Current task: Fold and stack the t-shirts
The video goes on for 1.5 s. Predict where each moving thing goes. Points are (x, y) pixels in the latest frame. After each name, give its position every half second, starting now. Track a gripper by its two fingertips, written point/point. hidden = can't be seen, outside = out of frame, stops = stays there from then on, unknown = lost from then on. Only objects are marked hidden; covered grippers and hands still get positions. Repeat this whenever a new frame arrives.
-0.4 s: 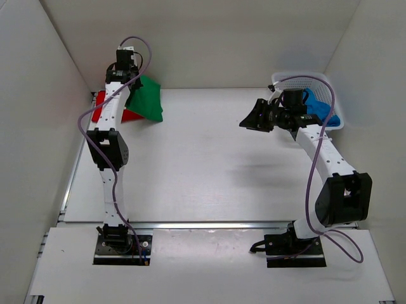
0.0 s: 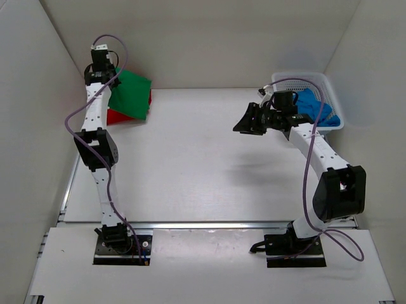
folded green t-shirt: (129, 94) (124, 98) stops
robot's left gripper: (110, 81)/(112, 81) (96, 94)/(108, 89) (127, 116)/(147, 110) unknown
robot's right gripper: (234, 129)/(239, 131) (227, 135)/(232, 137) (247, 154)/(254, 156) unknown

